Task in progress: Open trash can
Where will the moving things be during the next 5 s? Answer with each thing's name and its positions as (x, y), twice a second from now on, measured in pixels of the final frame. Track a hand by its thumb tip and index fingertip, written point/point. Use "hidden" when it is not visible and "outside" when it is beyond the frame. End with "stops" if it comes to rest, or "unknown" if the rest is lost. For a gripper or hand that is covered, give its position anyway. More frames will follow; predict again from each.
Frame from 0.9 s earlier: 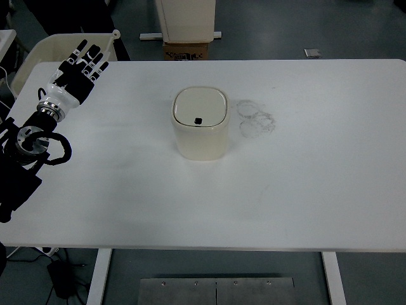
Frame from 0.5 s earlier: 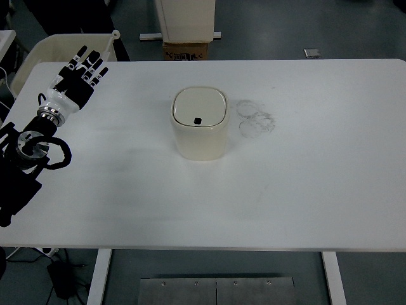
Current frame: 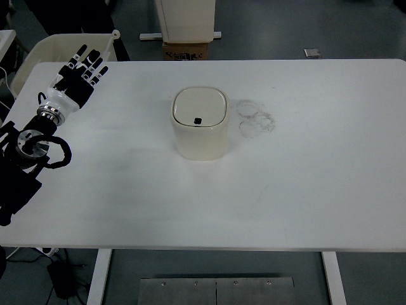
left robot hand: (97, 51)/(86, 45) (96, 50)/(84, 44) (96, 46)/(85, 40) outside outside (124, 10)/(122, 0) (149, 80)/(166, 32) (171, 124)/(199, 72) (178, 150)/(211, 103) (180, 156)/(214, 111) (181, 158)/(215, 114)

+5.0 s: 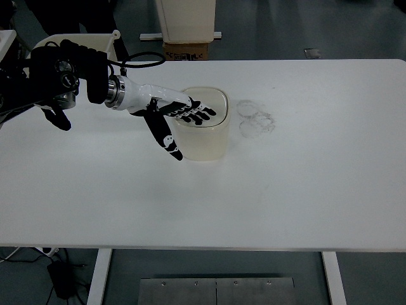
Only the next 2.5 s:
small cream trash can with hinged lid: (200, 123) (201, 123) (202, 115) (202, 111) stops
left robot hand: (181, 159)/(215, 114) (187, 142)/(221, 95) outside outside outside (98, 48)/(87, 44)

